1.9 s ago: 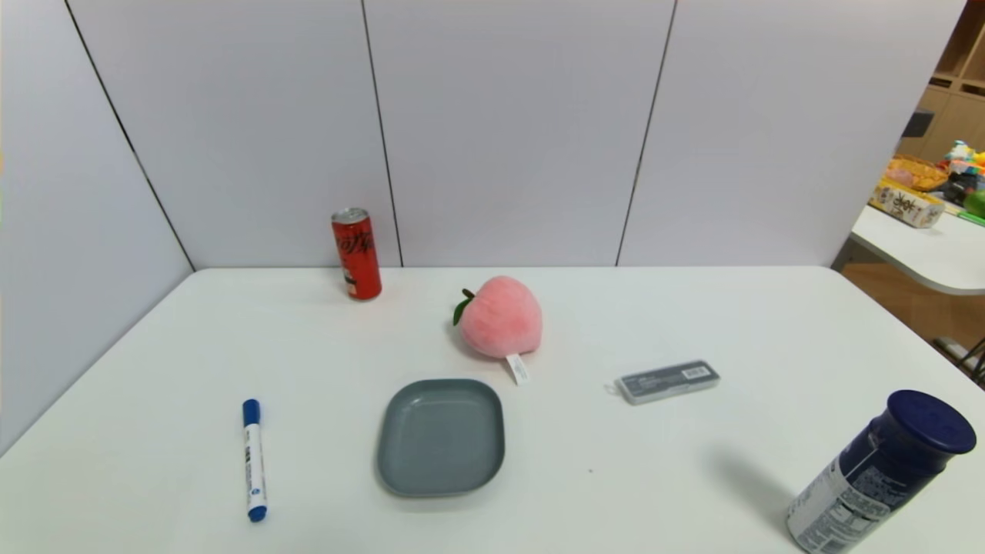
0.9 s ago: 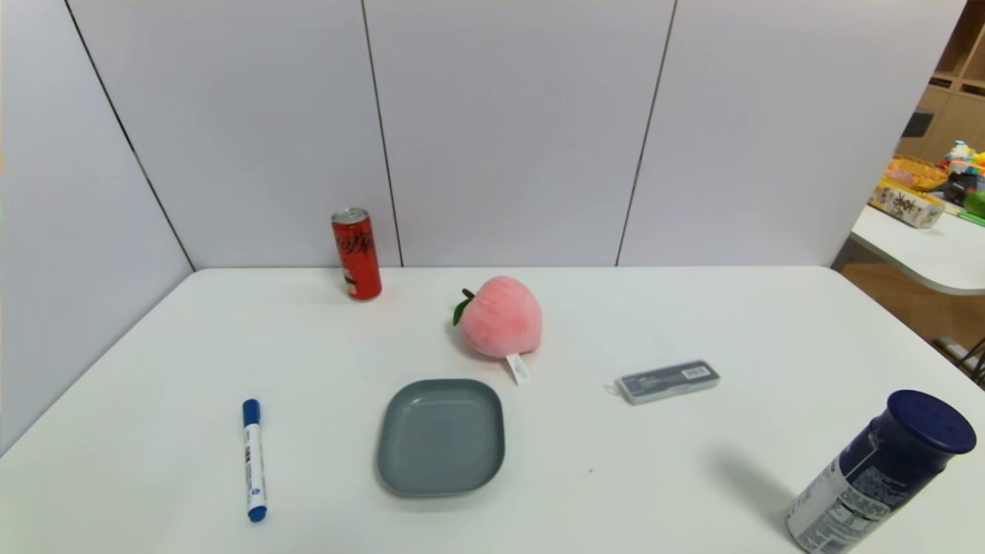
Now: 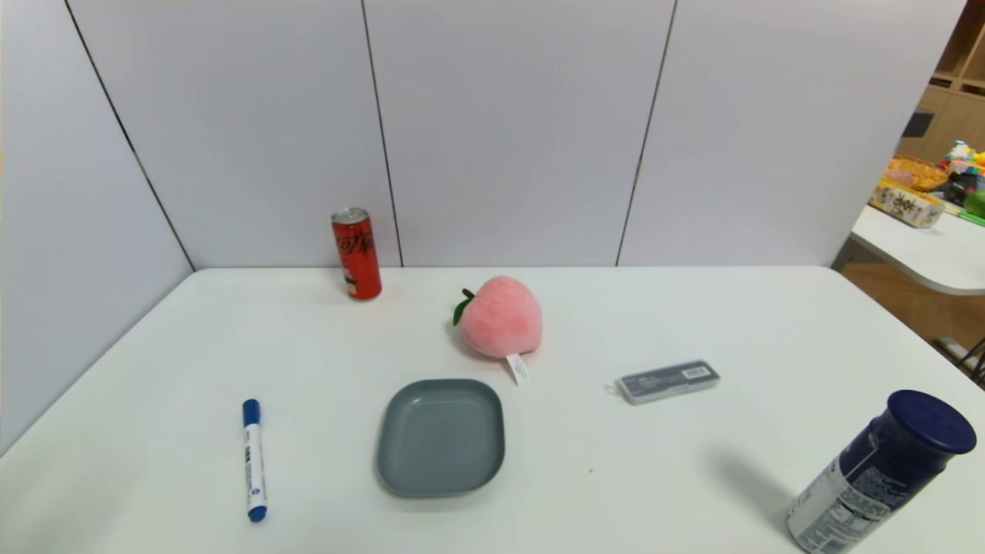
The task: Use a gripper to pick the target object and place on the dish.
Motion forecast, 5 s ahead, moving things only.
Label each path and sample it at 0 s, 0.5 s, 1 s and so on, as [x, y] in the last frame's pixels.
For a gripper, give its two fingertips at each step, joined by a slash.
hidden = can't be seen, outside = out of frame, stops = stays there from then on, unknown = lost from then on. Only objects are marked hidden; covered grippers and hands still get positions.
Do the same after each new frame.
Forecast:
robot's left gripper: outside outside/[27, 168] [115, 199]/[212, 192] [228, 243]/[302, 240] [275, 252]/[339, 255] [295, 269]/[356, 273] [309, 255]/[368, 258] [323, 247]/[380, 251] [331, 248]/[386, 252] [335, 243]/[389, 246] [338, 244]/[391, 248]

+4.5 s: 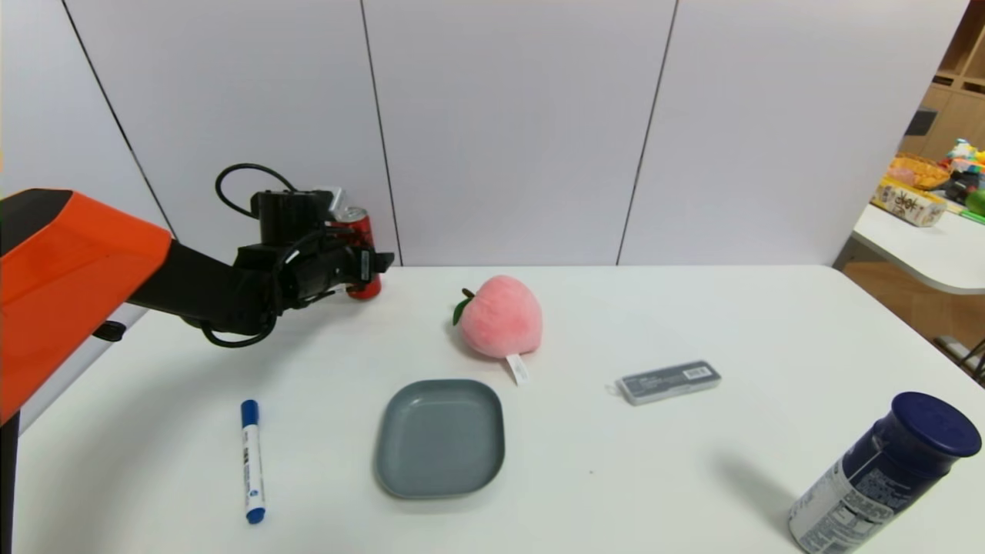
red soda can: [357, 254] [357, 254] [356, 245] [354, 234] [350, 220] [333, 185] [319, 181] [340, 278] [376, 324] [411, 349] [442, 378]
robot's left gripper: [335, 244]/[389, 247] [338, 244]/[391, 247] [349, 249]/[380, 250] [350, 246]/[379, 247] [337, 212]/[368, 213] [316, 157]/[352, 159] [304, 170]/[346, 175] [333, 261]/[376, 279] [371, 297]/[411, 319] [399, 334]/[436, 357] [436, 357]/[473, 382]

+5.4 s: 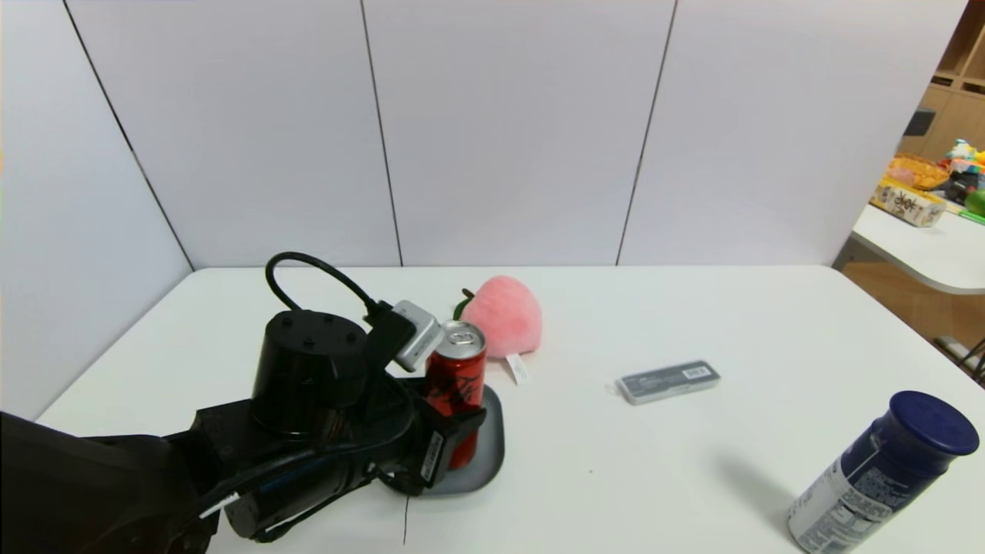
robot's left gripper: [446, 374]/[481, 399] [445, 384]/[479, 408] [440, 386]/[474, 410] [426, 382]/[476, 417] [414, 369]/[474, 409] [404, 366]/[468, 409] [381, 342]/[451, 383] [193, 247]/[281, 262] outside/[51, 299] outside outside

